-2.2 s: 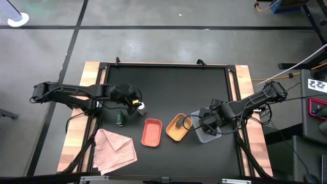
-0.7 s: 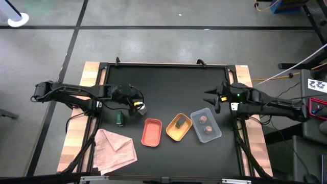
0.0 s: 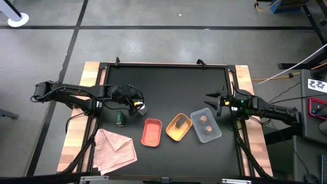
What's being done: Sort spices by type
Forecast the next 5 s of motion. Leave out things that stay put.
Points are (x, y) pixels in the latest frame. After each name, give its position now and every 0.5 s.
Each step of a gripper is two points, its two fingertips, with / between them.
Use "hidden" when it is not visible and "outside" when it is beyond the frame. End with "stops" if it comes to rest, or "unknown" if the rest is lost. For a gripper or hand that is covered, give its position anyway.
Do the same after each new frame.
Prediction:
white-capped spice jar: (142, 108) (142, 108) (142, 108) (142, 108) (142, 108) (142, 108) (142, 108) (142, 108) (142, 107) (142, 103) (143, 100)
robot's left gripper: (142, 100)/(143, 105) (142, 100)/(143, 105) (142, 100)/(143, 105) (142, 100)/(143, 105) (138, 103)/(139, 108) (137, 100)/(139, 110) (139, 103)/(141, 113) (141, 104)/(144, 114) (140, 103)/(145, 111) (140, 102)/(144, 107) (140, 101)/(144, 105)

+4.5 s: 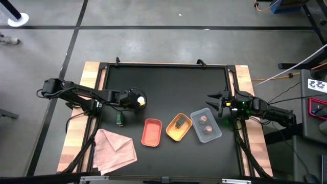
white-capped spice jar: (142, 103) (143, 100) (146, 108) (150, 121) (152, 127) stops
robot's left gripper: (140, 102)/(144, 107) (140, 101)/(144, 105) (146, 105)/(147, 110) (152, 122)/(152, 128) (153, 125)/(153, 131) (152, 125)/(153, 132) (149, 124)/(150, 132) (132, 118)/(136, 122) (118, 115)/(125, 116) (116, 115)/(123, 116) (115, 115)/(123, 117)

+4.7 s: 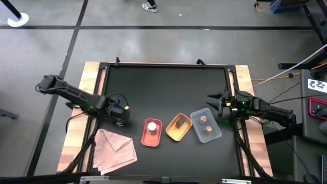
dark rectangular spice bottle: (120, 119) hidden hidden hidden (146, 96) (151, 99) (160, 104) (164, 107) stops
robot's left gripper: (115, 115)/(123, 117) (116, 116)/(122, 117) (122, 114)/(124, 115) (126, 104)/(129, 105) (139, 96)/(141, 98) (151, 97)/(153, 100) (162, 104)/(162, 107) (163, 105)/(164, 108) stops
robot's right gripper: (206, 103)/(208, 96) (206, 103)/(208, 96) (206, 103)/(208, 96) (206, 103)/(208, 96) (206, 103)/(208, 96) (206, 102)/(207, 95) (206, 101)/(206, 95) (192, 99)/(192, 92) (173, 101)/(172, 94) (170, 107)/(168, 100) (165, 109)/(164, 102)

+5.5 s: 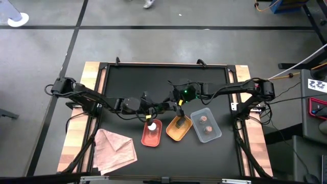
dark rectangular spice bottle: (163, 108) (164, 109) (165, 110) (168, 115) (174, 123) (177, 127) stops
robot's right gripper: (165, 110)/(163, 102) (165, 110)/(164, 105) (165, 110)/(164, 106) (173, 114)/(171, 109) (177, 125)/(174, 120) (181, 128)/(178, 124) (181, 128)/(178, 125) (180, 129)/(177, 126) (179, 128)/(175, 125) (180, 129)/(175, 125) (177, 122)/(173, 117)

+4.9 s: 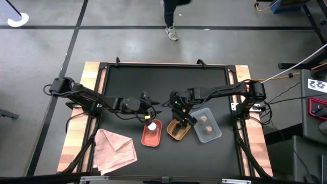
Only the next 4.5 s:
robot's left gripper: (160, 105)/(161, 112) (148, 97)/(149, 105) (131, 89)/(132, 96) (133, 95)/(134, 103) (130, 97)/(130, 104) stops
robot's right gripper: (178, 126)/(173, 121) (180, 113)/(176, 108) (196, 98)/(192, 92) (201, 93)/(201, 86) (214, 89)/(215, 83) (209, 93)/(211, 88) (207, 91)/(209, 86) stops

